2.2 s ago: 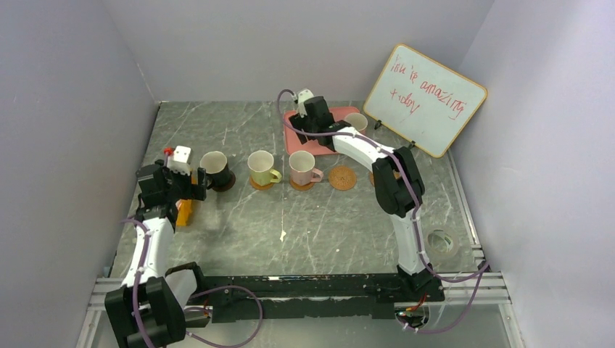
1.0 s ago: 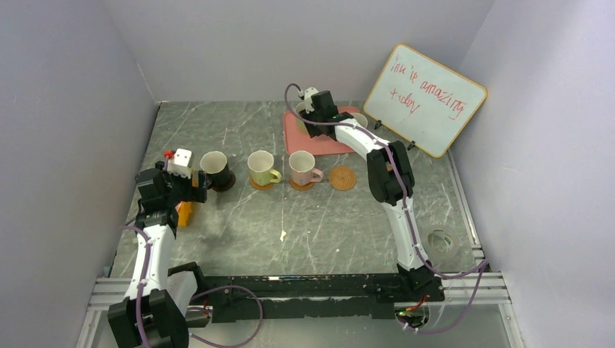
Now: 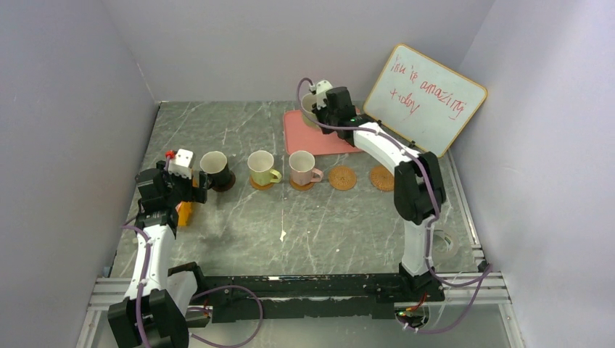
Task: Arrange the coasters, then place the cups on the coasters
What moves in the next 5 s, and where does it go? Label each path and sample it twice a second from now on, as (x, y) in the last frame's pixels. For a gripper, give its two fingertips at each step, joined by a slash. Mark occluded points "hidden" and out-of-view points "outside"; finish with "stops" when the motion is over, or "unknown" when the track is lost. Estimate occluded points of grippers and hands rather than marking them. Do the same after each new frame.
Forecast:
green mug: (311, 111) (330, 109) (348, 123) (353, 136) (352, 147) (349, 157) (347, 162) (346, 164) stops
robot's left gripper: (181, 176)/(208, 183) (182, 176)/(209, 184) (187, 181)/(212, 192) (188, 179)/(213, 192) stops
robot's right gripper: (320, 123)/(323, 122) (336, 117)/(338, 115) (357, 138)/(360, 136) (361, 154)/(363, 153) (359, 161)/(362, 160) (357, 167)/(360, 165) (357, 176)/(359, 174) (356, 174)/(358, 172) (354, 178)/(357, 176) stops

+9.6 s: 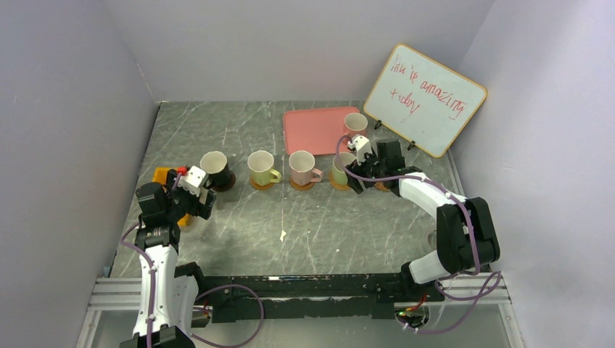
robot's right gripper: (348, 183)/(362, 170) (349, 178)/(367, 162) (360, 152)/(385, 139) (358, 122)/(383, 113) (342, 136)/(366, 128) (360, 138)/(384, 132) (365, 128)/(390, 124) (342, 107)/(368, 101) (348, 125)/(372, 117) (366, 127)/(390, 121) (356, 137)/(379, 130)

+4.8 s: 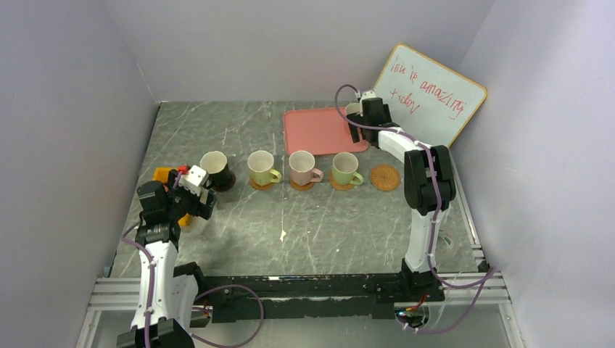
salmon pink mug: (356, 119) (356, 119) (356, 119) (355, 120) (356, 122) (358, 123) (358, 122) (355, 131) stops
robot's right gripper: (359, 135)/(383, 128) (364, 131)/(389, 124) (353, 111)/(374, 97) (356, 114)/(375, 105) (349, 123)/(367, 115) (353, 125)/(371, 120) (356, 121)/(374, 119) (353, 129)/(372, 126) (356, 131)/(375, 127) (365, 129)/(383, 115) (369, 140)/(381, 119)

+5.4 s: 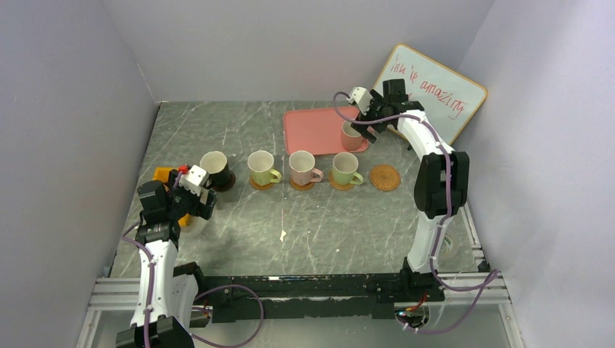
salmon pink mug: (353, 135) (350, 134) (348, 133) (348, 132) (345, 130) (345, 129) (350, 123) (359, 117) (369, 117) (379, 117) (392, 137)
robot's right gripper: (363, 136)/(375, 115) (358, 135)/(373, 116) (355, 140)/(369, 121) (350, 145)/(363, 127) (352, 139)/(359, 131) (356, 137)/(358, 135) (362, 139)/(364, 137) (366, 128)/(368, 126) (379, 128)/(382, 126) (388, 127)/(391, 126) (399, 156)/(401, 155)

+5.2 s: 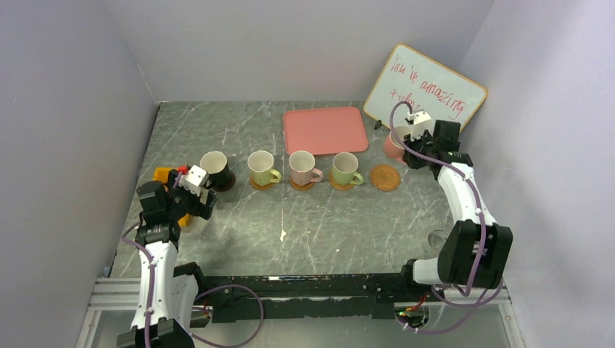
salmon pink mug: (397, 143) (400, 147) (395, 157) (392, 162) (391, 164) stops
robot's right gripper: (404, 157)/(407, 156) (406, 161)/(409, 160) (401, 172)/(404, 171) (400, 172)/(403, 172) (398, 176)/(401, 175) (397, 178)/(399, 177) (396, 179)/(399, 178) (395, 178)/(400, 176) (393, 178)/(401, 175) (387, 182)/(410, 173) (394, 180)/(419, 168)

